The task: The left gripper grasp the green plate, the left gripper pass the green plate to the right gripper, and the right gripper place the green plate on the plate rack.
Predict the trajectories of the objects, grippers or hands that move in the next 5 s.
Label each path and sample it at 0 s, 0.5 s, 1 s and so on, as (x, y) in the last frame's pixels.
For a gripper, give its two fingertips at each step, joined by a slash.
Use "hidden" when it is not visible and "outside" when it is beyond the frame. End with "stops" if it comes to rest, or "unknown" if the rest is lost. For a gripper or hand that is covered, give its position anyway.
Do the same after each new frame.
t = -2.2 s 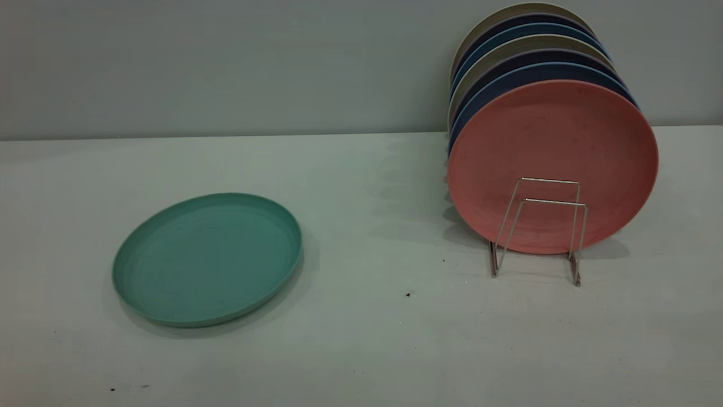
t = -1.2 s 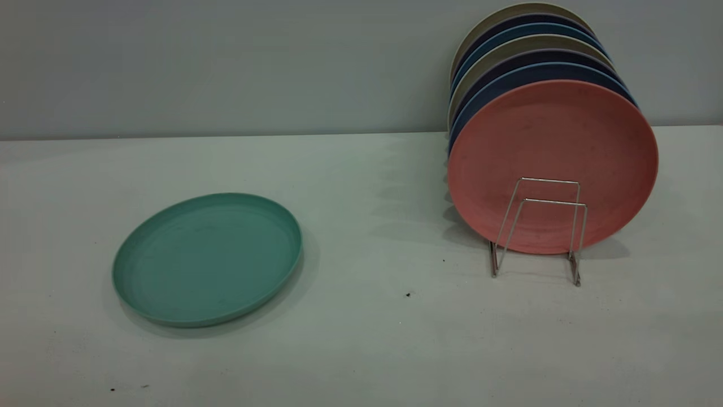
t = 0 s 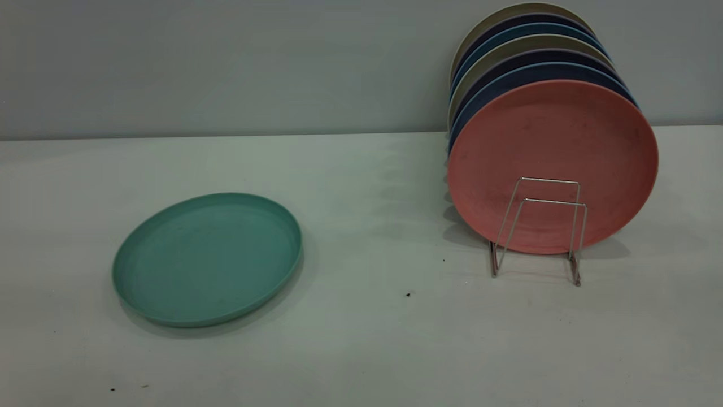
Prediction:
green plate: (208, 260) (208, 260) (208, 260) (208, 260) (208, 260) (210, 260) (222, 257) (247, 249) (296, 244) (320, 239) (321, 233)
robot's left gripper: outside outside outside/(10, 154) (55, 232)/(92, 221) (107, 279)/(142, 269) (132, 269)/(154, 262) (144, 266)/(146, 265) (186, 212)/(187, 212) (245, 209)/(246, 209) (268, 206)/(269, 206) (260, 204)/(261, 204)
robot's right gripper: outside outside (456, 100)/(498, 101) (375, 149)/(414, 158) (372, 151)/(411, 162) (373, 151)/(411, 161) (374, 165)/(412, 175) (407, 163)/(439, 179) (393, 161)/(421, 180) (393, 176)/(422, 192) (428, 176)/(455, 191)

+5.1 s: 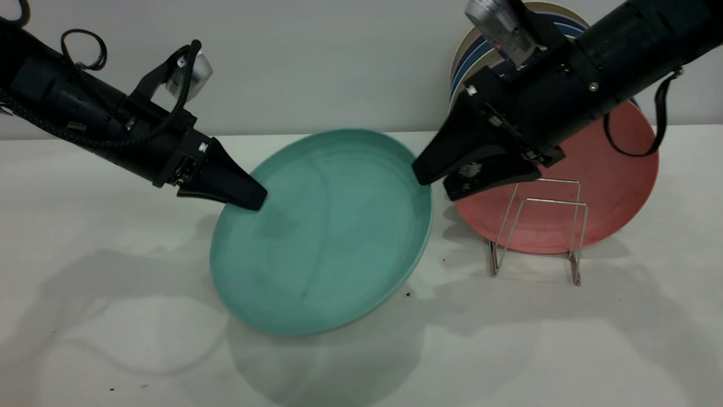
green plate: (321, 232) (328, 212) (328, 215) (368, 198) (414, 142) (491, 49) (539, 87) (539, 96) (553, 90) (566, 83) (569, 92)
robot's left gripper: (262, 202)/(262, 202) (270, 190)/(270, 190) (263, 199)/(275, 190) (238, 181)/(254, 162) (210, 125)/(223, 110) (202, 125)/(215, 108) stops
robot's right gripper: (419, 174)/(447, 190) (389, 185)/(409, 193) (399, 191)/(406, 193) (425, 199)/(428, 199) (480, 110)/(482, 110) outside (597, 30)/(599, 26) (601, 50)/(603, 46) (625, 38)/(628, 34) (631, 33)/(634, 28) (631, 44)/(634, 40)

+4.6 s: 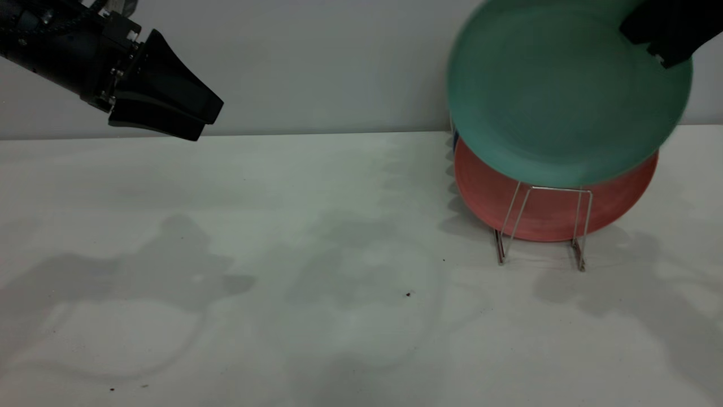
green plate: (569, 81) (569, 96) (571, 150) (553, 173) (549, 178) stops
robot's left gripper: (202, 130)/(217, 113) (202, 130)/(217, 113) (202, 130)/(217, 113) (202, 130)/(217, 113) (132, 64)/(151, 38) outside outside outside outside outside outside
robot's right gripper: (633, 35)/(636, 31) (628, 49)/(631, 45) (614, 86)/(623, 72) (592, 76)/(613, 45) outside outside outside outside outside outside outside

